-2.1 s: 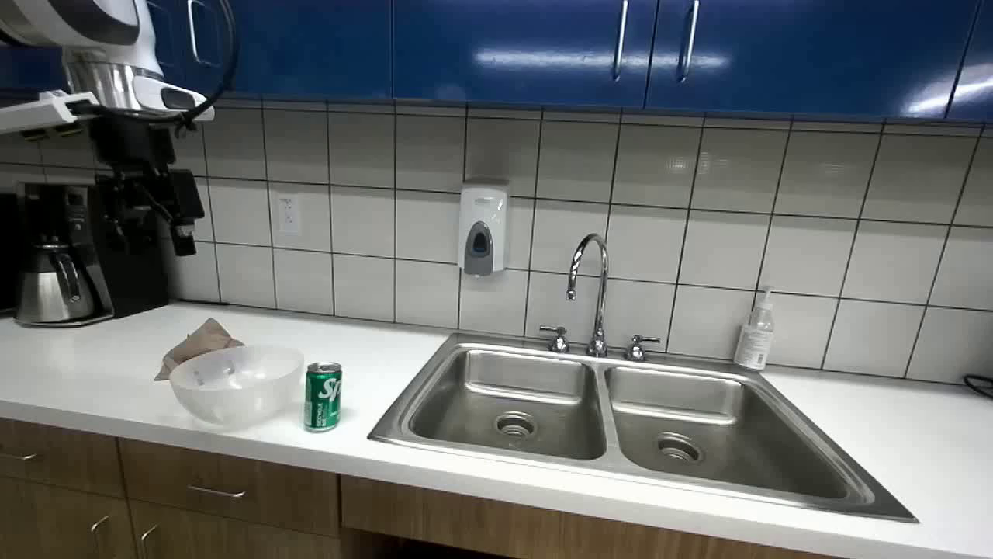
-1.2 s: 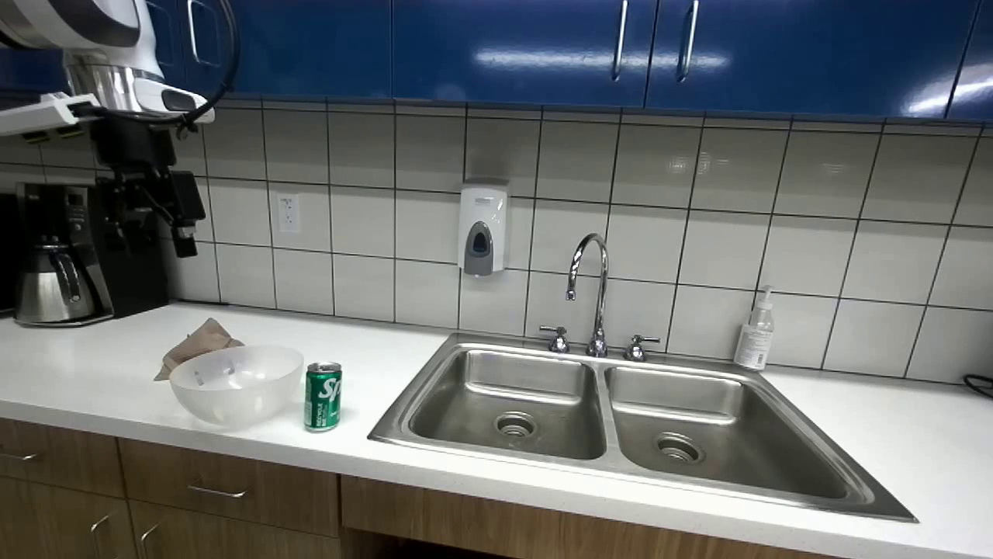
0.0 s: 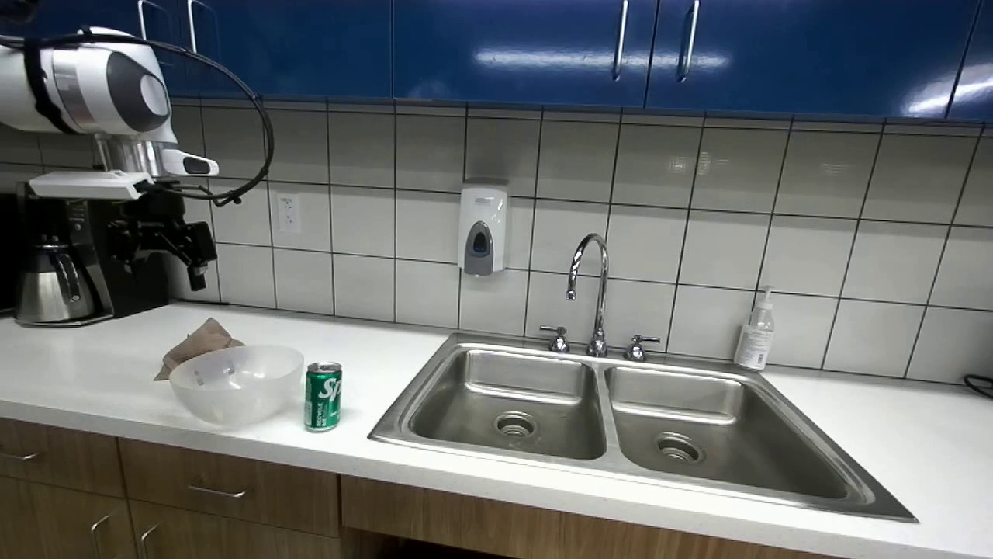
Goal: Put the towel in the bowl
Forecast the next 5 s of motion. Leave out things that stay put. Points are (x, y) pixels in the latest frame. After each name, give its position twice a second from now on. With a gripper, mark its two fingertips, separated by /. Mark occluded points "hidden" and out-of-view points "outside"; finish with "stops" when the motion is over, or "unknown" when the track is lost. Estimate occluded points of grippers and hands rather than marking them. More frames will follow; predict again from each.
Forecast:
gripper: (199, 289)/(146, 288) (208, 293)/(156, 293) (204, 299)/(153, 299) (205, 313)/(157, 314) (211, 323)/(166, 324) (215, 318)/(170, 320) (228, 328)/(184, 331) (236, 341)/(193, 345) (228, 342)/(205, 344) (220, 343)/(217, 343) (214, 319)/(211, 319)

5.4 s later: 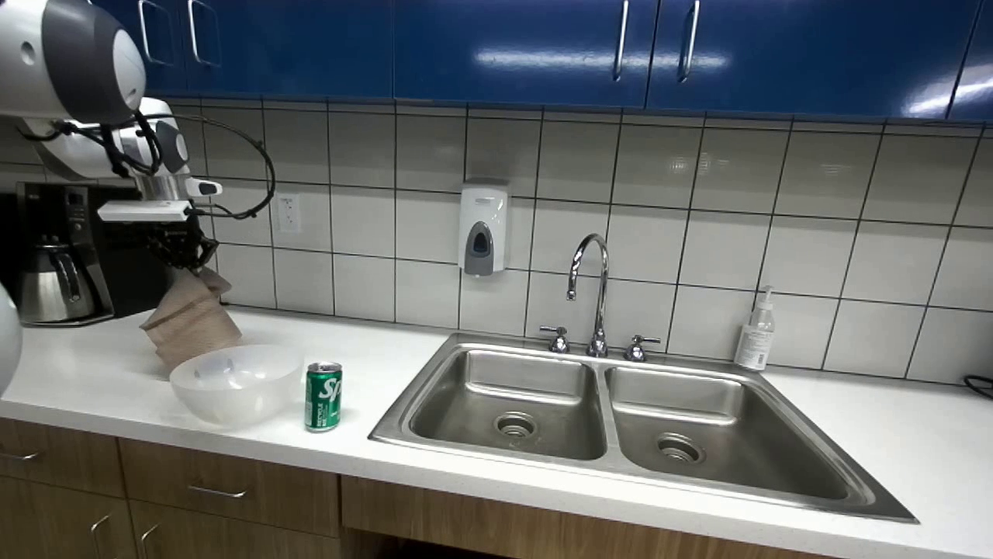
brown towel: (191, 323) (185, 290) (180, 256) (200, 263) (219, 271) (222, 291) (223, 314) (226, 337) (234, 356) (241, 368) (241, 368)
gripper: (196, 284)/(194, 284) (181, 231)/(178, 231) (188, 214)/(186, 214) (220, 222)/(217, 222) (233, 226)/(231, 226) (231, 245)/(228, 245) (233, 265)/(231, 265) (236, 294)/(234, 293) (244, 302)/(229, 300) (246, 297)/(206, 293) (242, 257)/(196, 253)

